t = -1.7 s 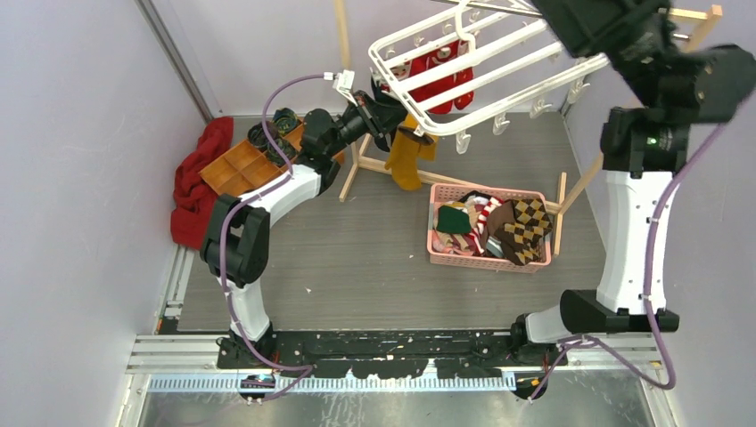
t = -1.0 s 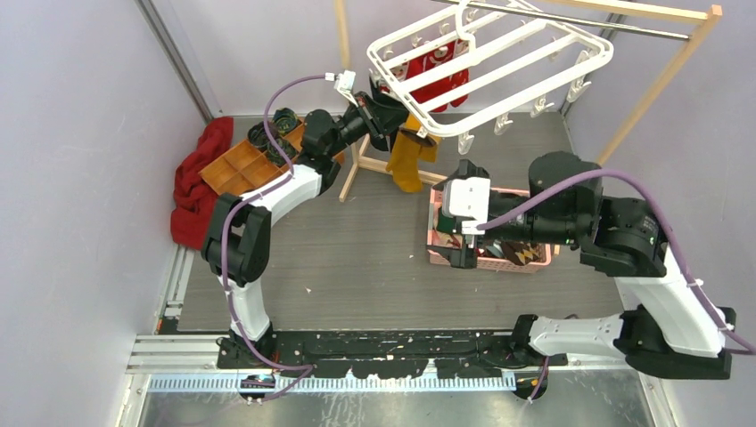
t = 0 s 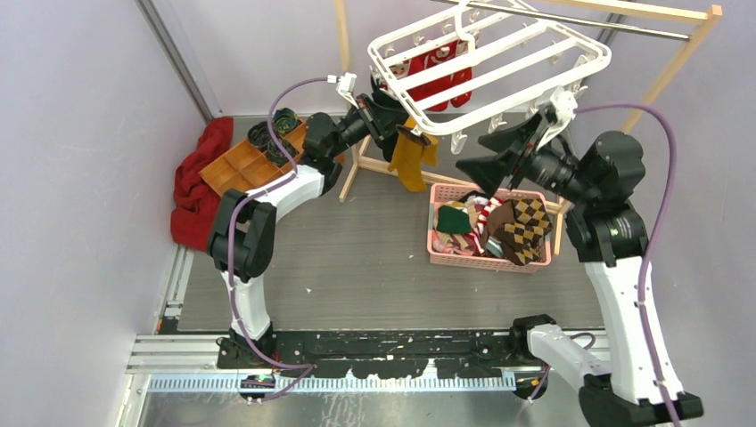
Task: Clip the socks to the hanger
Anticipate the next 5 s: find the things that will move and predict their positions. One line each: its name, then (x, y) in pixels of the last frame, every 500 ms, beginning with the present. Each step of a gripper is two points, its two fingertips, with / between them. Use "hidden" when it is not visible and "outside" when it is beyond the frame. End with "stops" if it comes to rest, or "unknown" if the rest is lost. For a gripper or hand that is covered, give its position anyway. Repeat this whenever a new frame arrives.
mustard sock with striped cuff: (408, 153) (410, 182) (410, 183) (405, 171) (389, 186) (386, 207) (435, 249) (475, 243) (458, 206) stops
mustard sock with striped cuff: (419, 146) (412, 155) (410, 161) (415, 175) (414, 183) (416, 183) (434, 193) (422, 177) (439, 177) (442, 177) (450, 180)
robot's left gripper: (412, 112)/(412, 112) (412, 111)/(413, 112) (412, 110)/(412, 110) (405, 122)/(405, 122) (380, 141)/(381, 141) (368, 162)/(369, 163) (451, 224)/(451, 226) (485, 202)/(485, 203) (460, 155)/(461, 156) (455, 147)/(455, 148) (459, 154)/(459, 155)
robot's right gripper: (458, 161)/(479, 139) (464, 146)/(477, 120) (460, 153)/(472, 127) (459, 157)/(470, 132) (456, 154)/(466, 131) (453, 154)/(462, 132) (452, 163)/(463, 140) (456, 167)/(472, 144) (470, 174)/(491, 152) (476, 184)/(499, 161) (469, 175)/(489, 156)

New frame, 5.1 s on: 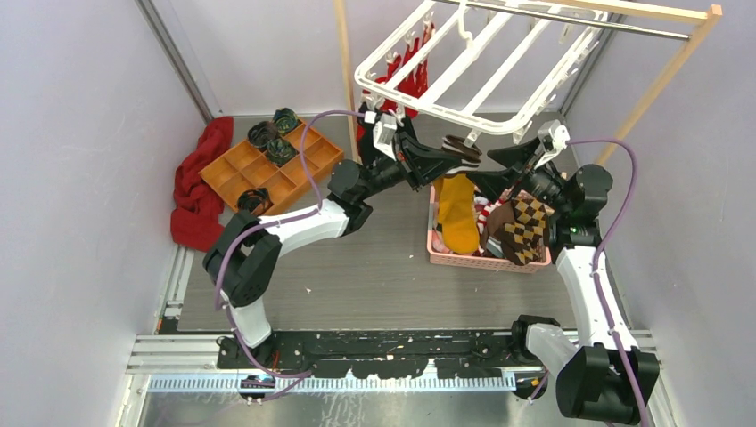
mustard sock with striped cuff: (457, 204) (457, 217) (457, 251) (460, 245) (460, 238) (462, 234) (493, 241) (522, 231) (524, 231) (523, 231) (510, 230)
mustard sock with striped cuff: (452, 182) (463, 191) (474, 192) (484, 187) (489, 183) (496, 178) (498, 177) (497, 176) (485, 177) (449, 172) (399, 144)
robot's left gripper: (460, 156)/(460, 157) (458, 182)/(458, 183) (462, 212)/(462, 213) (463, 209)/(463, 210) (462, 206)/(462, 207) (458, 200)/(456, 211) (436, 175)/(443, 210) (467, 168)/(483, 194) (489, 162)/(490, 163) (448, 151)/(448, 152) (391, 123)/(392, 124)
robot's right gripper: (469, 172)/(488, 152) (474, 208)/(495, 175) (471, 237)/(486, 201) (463, 228)/(471, 198) (466, 215)/(471, 199) (471, 205)/(472, 204) (505, 199)/(505, 199) (539, 192)/(540, 192) (540, 193)/(541, 192) (540, 193)/(541, 193) (526, 193)/(526, 193)

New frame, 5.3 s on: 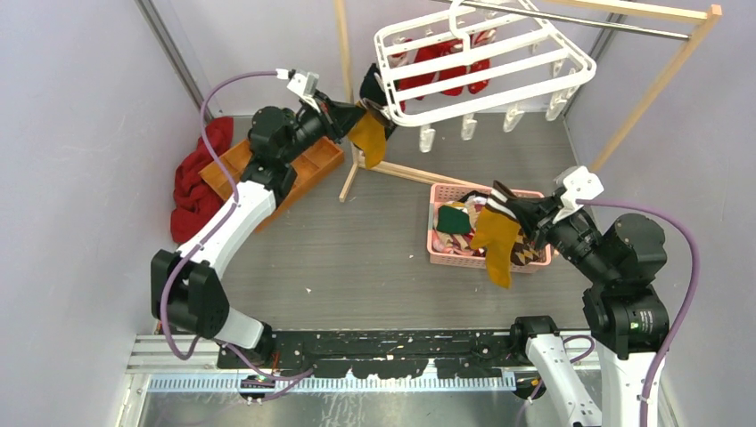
white clip hanger: (482, 65) (457, 67) (455, 67) (453, 66) (453, 67) (456, 65) (459, 63) (462, 62) (461, 63) stops
mustard sock with striped cuff: (496, 232) (475, 210) (463, 188) (455, 177) (453, 182) (454, 182) (455, 183) (456, 183) (456, 183) (455, 185) (451, 191)
mustard sock with striped cuff: (370, 133) (363, 116) (360, 121) (359, 133) (360, 150) (364, 151) (368, 152) (371, 154) (372, 159) (368, 163) (366, 155)
robot's left gripper: (364, 108)/(364, 108) (355, 84)/(355, 85) (356, 73)/(358, 73) (320, 107)/(336, 106) (321, 112)/(338, 128) (378, 118)/(389, 137) (395, 118)/(407, 137) (396, 107)/(405, 126) (398, 103)/(405, 120) (403, 104)/(405, 109) (400, 98)/(402, 106)
robot's right gripper: (510, 197)/(510, 197) (489, 173)/(489, 173) (477, 150)/(477, 150) (461, 135)/(461, 135) (460, 141)/(461, 140) (460, 137)/(460, 137) (460, 138)/(460, 137) (458, 137)/(459, 137) (459, 136)/(459, 136) (459, 137)/(459, 136) (454, 157)/(454, 156)

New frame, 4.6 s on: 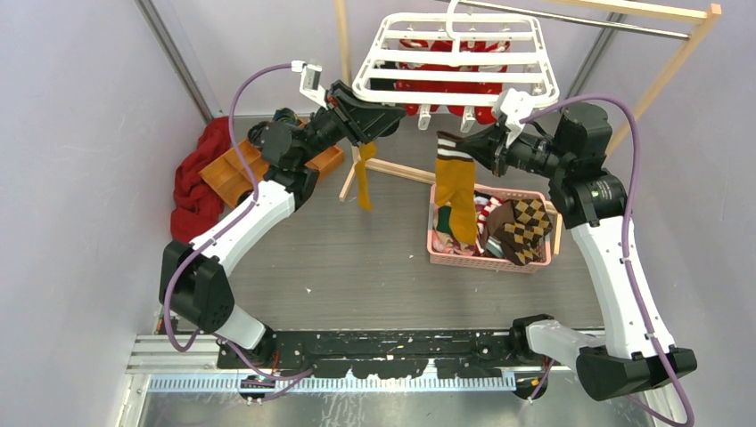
mustard sock with striped cuff: (455, 186) (449, 193) (449, 190) (449, 189) (449, 189) (433, 190) (386, 197) (386, 165) (379, 172) (385, 165) (380, 173)
mustard sock with striped cuff: (364, 163) (367, 152) (364, 158) (370, 158) (366, 152) (368, 152) (360, 147) (369, 153) (365, 152) (370, 156) (365, 151)
robot's left gripper: (403, 103)/(404, 107) (398, 97)/(400, 106) (389, 93)/(391, 103) (392, 96)/(392, 106) (394, 95)/(393, 99) (393, 92)/(392, 96) stops
robot's right gripper: (458, 143)/(458, 142) (454, 154)/(454, 154) (454, 149)/(454, 149) (454, 148)/(455, 148) (454, 148)/(454, 147) (435, 156)/(435, 155) (390, 155)/(390, 154) (386, 137)/(387, 137) (386, 130)/(386, 129) stops

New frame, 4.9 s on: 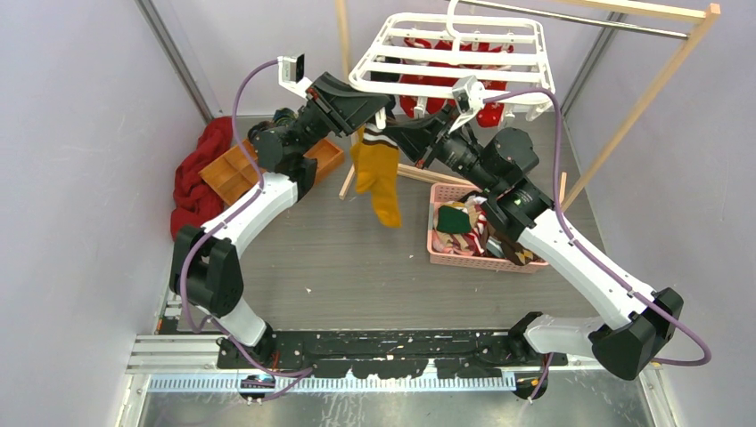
white clip hanger: (455, 64) (457, 63) (460, 62) (461, 61) (463, 61) (465, 62) (470, 64) stops
mustard sock with striped cuff: (379, 173) (388, 170) (386, 171) (384, 170) (383, 169) (390, 173) (403, 175) (423, 179) (447, 183) (469, 183) (477, 182)
mustard sock with striped cuff: (364, 151) (370, 155) (371, 155) (371, 154) (371, 154) (373, 160) (381, 168) (394, 175) (411, 181) (430, 185) (439, 184)
robot's left gripper: (389, 91)/(387, 94) (390, 94)/(388, 97) (387, 93)/(383, 103) (363, 114)/(368, 129) (356, 161)/(370, 179) (360, 164)/(379, 181) (339, 163)/(364, 181) (324, 184)/(350, 201) (338, 209)/(353, 206) (343, 220)/(358, 213) (358, 200)/(370, 197)
robot's right gripper: (387, 125)/(387, 125) (389, 124)/(390, 124) (389, 125)/(389, 125) (388, 131)/(389, 131) (385, 144)/(391, 136) (405, 155)/(418, 137) (417, 185)/(429, 160) (450, 205)/(470, 173) (480, 240)/(506, 216) (505, 225)/(534, 217) (505, 221)/(531, 216)

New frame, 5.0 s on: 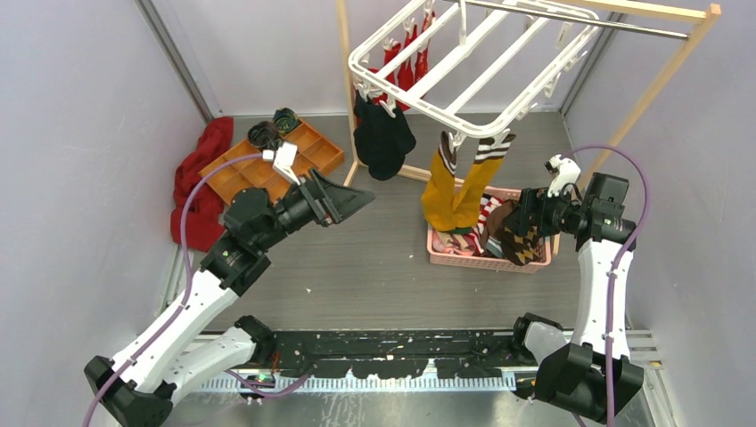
white clip hanger: (472, 64) (474, 65) (476, 66) (476, 66) (470, 64) (453, 64) (451, 64) (450, 64) (453, 64) (453, 64) (470, 66)
mustard sock with striped cuff: (477, 182) (475, 181) (468, 182) (445, 177) (381, 144) (344, 119) (349, 113) (356, 114) (357, 118) (360, 115) (358, 124)
mustard sock with striped cuff: (439, 184) (438, 181) (424, 172) (409, 165) (355, 151) (329, 122) (354, 108) (361, 107) (363, 111) (365, 108) (366, 120)
robot's left gripper: (361, 196)/(373, 193) (437, 200)/(462, 226) (430, 184)/(463, 200) (432, 174)/(434, 175) (367, 130)/(368, 130) (333, 108)/(334, 108) (337, 103)/(337, 102) (345, 100)/(345, 99) (349, 101)/(350, 100) (350, 96)/(351, 96) (339, 112)/(350, 103)
robot's right gripper: (504, 221)/(531, 216) (504, 220)/(532, 217) (503, 217)/(530, 215) (502, 217)/(529, 215) (501, 218)/(527, 214) (498, 217)/(523, 211) (520, 169)/(554, 156) (519, 120)/(547, 108) (522, 100)/(549, 92) (523, 81)/(530, 79) (546, 79)/(553, 77)

